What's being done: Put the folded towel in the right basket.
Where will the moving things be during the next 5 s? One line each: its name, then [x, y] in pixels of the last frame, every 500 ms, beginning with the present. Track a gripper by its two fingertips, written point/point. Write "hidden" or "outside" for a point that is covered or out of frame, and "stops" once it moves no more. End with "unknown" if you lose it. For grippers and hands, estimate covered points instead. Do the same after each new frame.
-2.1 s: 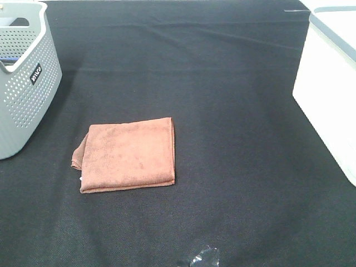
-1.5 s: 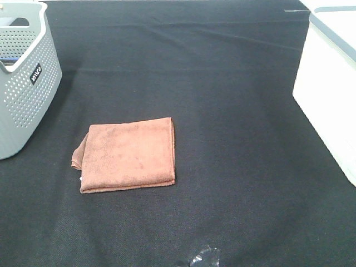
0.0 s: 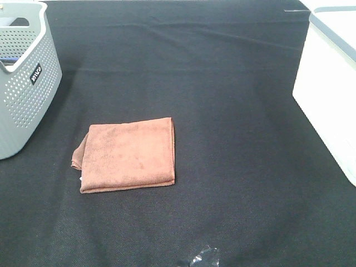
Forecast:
folded orange towel: [127, 155] [127, 155] [127, 155] [127, 155] [127, 155] [127, 155] [127, 155] [125, 156] [119, 159] [109, 164] [161, 84]
black robot gripper: outside outside outside outside outside outside [179, 102]/[216, 124] [148, 125]/[181, 144] [115, 146]/[148, 160] [109, 166]/[124, 170] outside

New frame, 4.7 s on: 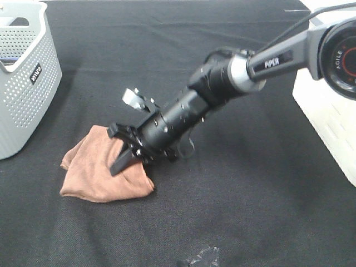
folded orange towel: [105, 166] [189, 42] hidden hidden hidden hidden hidden hidden hidden hidden hidden

